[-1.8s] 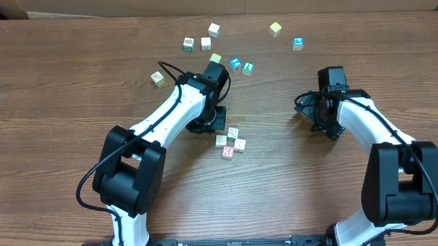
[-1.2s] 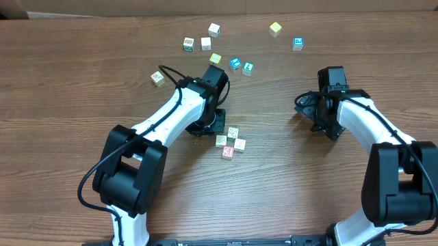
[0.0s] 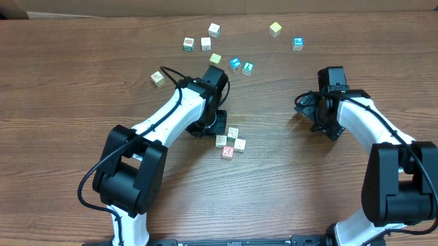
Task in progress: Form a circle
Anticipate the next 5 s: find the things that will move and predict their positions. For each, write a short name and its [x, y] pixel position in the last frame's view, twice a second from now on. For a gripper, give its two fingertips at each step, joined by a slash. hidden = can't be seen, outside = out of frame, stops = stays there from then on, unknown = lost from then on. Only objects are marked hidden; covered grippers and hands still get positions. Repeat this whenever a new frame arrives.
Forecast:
robot's left gripper: [213, 134]/[214, 134] [215, 133]/[215, 133] [211, 132]/[212, 132] [206, 129]/[206, 129] [205, 132]/[206, 132] [159, 122]/[187, 118] [145, 120]/[175, 114] stops
robot's right gripper: [303, 110]/[327, 129] [303, 110]/[327, 129] [303, 110]/[327, 129] [303, 110]/[327, 129] [304, 108]/[328, 128] [316, 101]/[339, 122] [317, 101]/[340, 122] [317, 101]/[340, 121] [317, 101]/[340, 121] [308, 99]/[330, 120] [304, 103]/[326, 124]

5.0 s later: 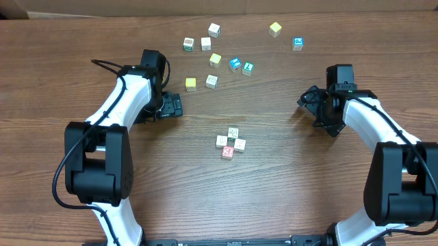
robot's left gripper: [145, 120]/[175, 114] [144, 118]/[174, 113] [116, 82]/[150, 74] [128, 83]/[160, 78] [122, 124]/[153, 117] [125, 157]/[153, 148] [123, 165]/[151, 153] [122, 175]/[150, 163] [115, 160]/[147, 152] [104, 147]/[141, 142] [105, 147]/[142, 143]

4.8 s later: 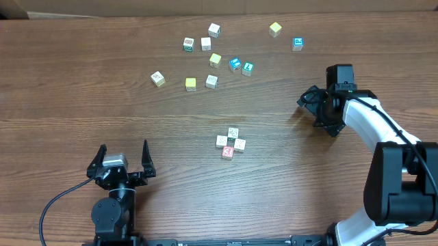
robot's right gripper: [304, 103]/[326, 124] [304, 103]/[326, 124] [304, 103]/[326, 124] [308, 108]/[330, 129] [308, 108]/[330, 129] [309, 104]/[334, 121] [300, 126]/[328, 129] [299, 146]/[329, 146] [299, 154]/[329, 155] [301, 156]/[331, 156] [307, 143]/[340, 141]

